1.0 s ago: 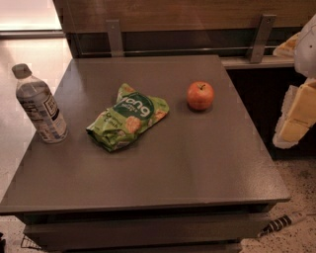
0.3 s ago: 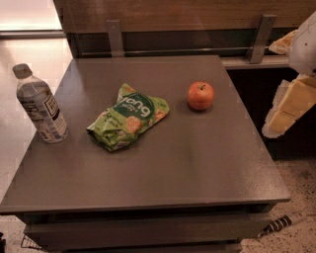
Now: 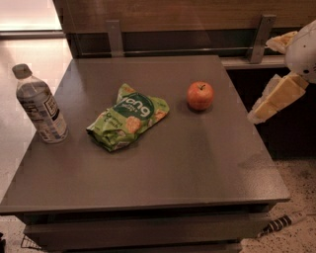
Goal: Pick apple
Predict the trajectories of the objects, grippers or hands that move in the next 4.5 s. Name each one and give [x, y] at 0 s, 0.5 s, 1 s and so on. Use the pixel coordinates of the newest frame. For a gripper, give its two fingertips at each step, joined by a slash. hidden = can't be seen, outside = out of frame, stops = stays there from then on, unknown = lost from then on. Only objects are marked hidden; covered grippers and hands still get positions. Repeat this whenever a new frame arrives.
red apple: [200, 96] [200, 96] [200, 96] [200, 96] [200, 96] [200, 96] [200, 95] [199, 94] [198, 94] [197, 85]
robot gripper: [252, 119]/[268, 43] [227, 109]/[252, 51] [216, 106]/[243, 59] [210, 107]/[237, 65] [201, 111]/[228, 72] [190, 112]/[213, 77] [186, 107]/[203, 82] [185, 102]/[197, 84] [185, 101]/[196, 85] [183, 93]/[194, 76]

